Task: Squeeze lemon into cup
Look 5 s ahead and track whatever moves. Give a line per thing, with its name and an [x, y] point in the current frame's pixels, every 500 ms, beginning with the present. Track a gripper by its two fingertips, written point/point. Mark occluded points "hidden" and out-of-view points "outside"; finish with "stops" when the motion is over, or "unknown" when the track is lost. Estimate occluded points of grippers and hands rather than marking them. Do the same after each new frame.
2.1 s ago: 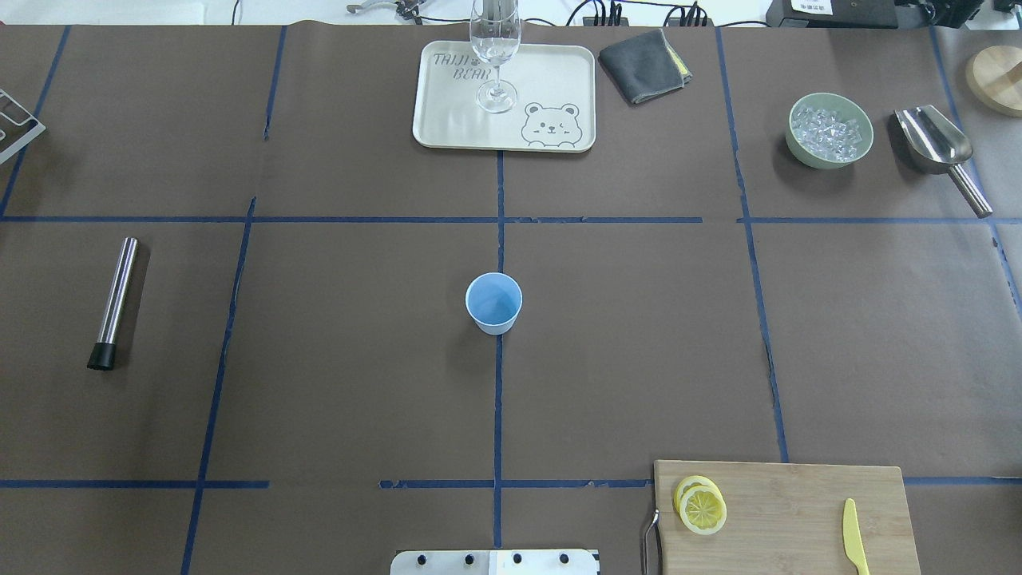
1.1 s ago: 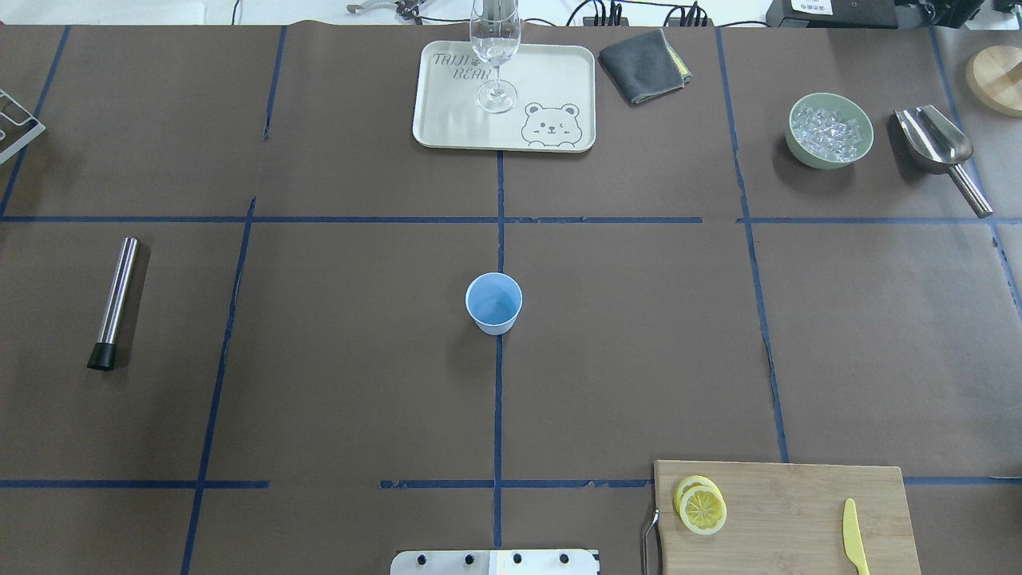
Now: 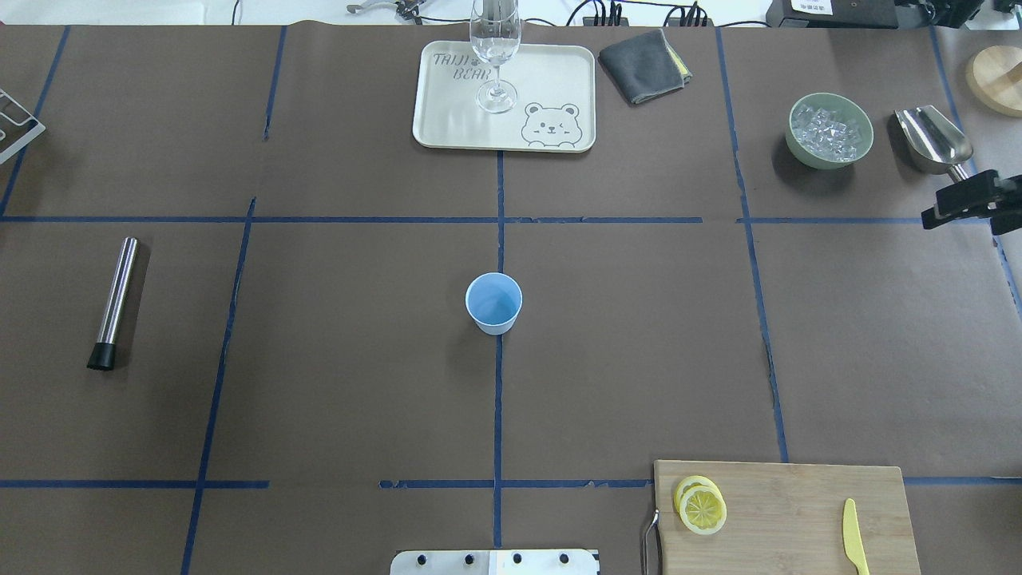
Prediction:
robot's right gripper: [927, 221]/[991, 226] [839, 288]/[903, 296] [756, 366]/[820, 372] [702, 428]/[767, 427] [662, 473]/[728, 471] [661, 492]/[727, 490] [664, 494]/[729, 492] [664, 497]/[728, 495] [671, 496]/[718, 495] [675, 495]/[717, 494] [677, 491]/[714, 490]

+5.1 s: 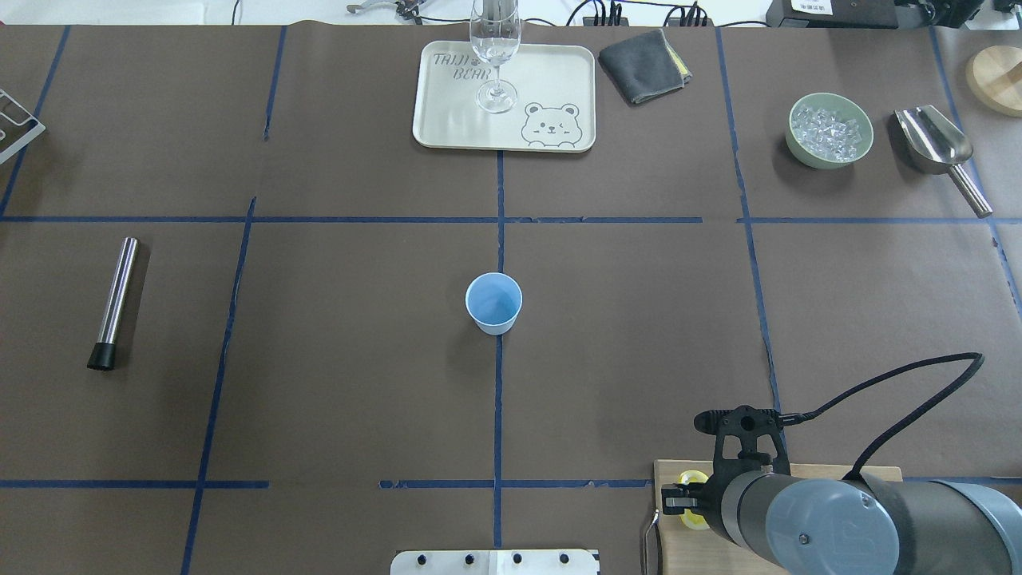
yellow lemon slice: [703, 505] [704, 498] [705, 475] [667, 449] [604, 385] [538, 316] [503, 279] [496, 290] [496, 296] [428, 311] [397, 317]
light blue cup: [493, 303] [493, 303] [493, 303] [493, 303] [493, 303] [493, 303] [493, 303] [493, 303] [507, 303] [464, 307] [444, 309]
robot's right gripper: [679, 491]/[713, 490] [691, 487]/[719, 486] [688, 460]/[718, 461] [651, 430]/[682, 433] [578, 367]/[610, 372] [523, 297]/[556, 303] [488, 258]/[521, 264] [482, 268]/[515, 274] [478, 278]/[515, 284] [465, 275]/[527, 286] [463, 274]/[528, 286]

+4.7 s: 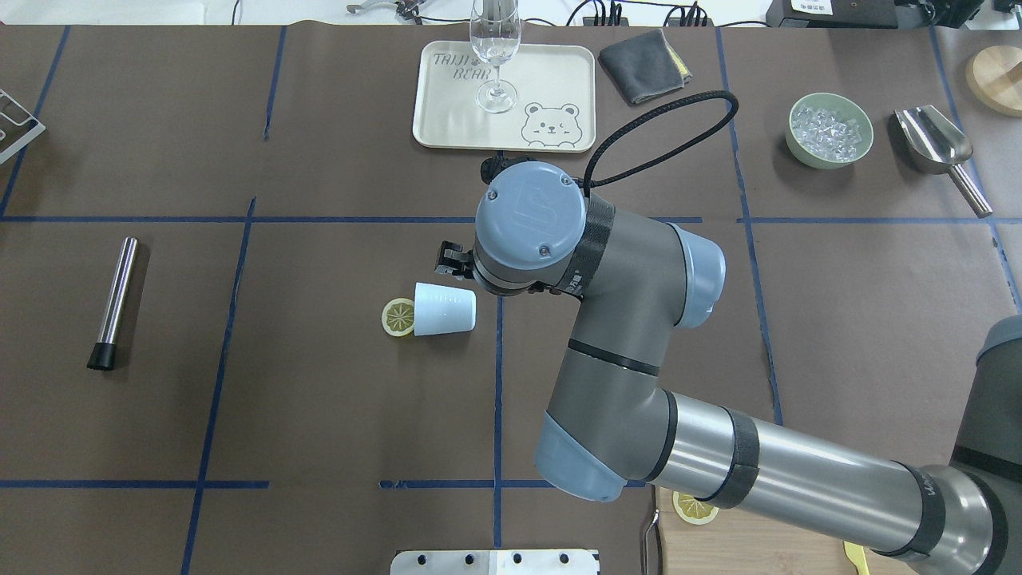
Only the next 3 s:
robot's right gripper: [463, 274]/[528, 286] [463, 274]/[528, 285] [462, 277]/[528, 288] [463, 276]/[528, 288] [474, 265]/[540, 277] [598, 237]/[662, 238] [786, 188]/[851, 176]

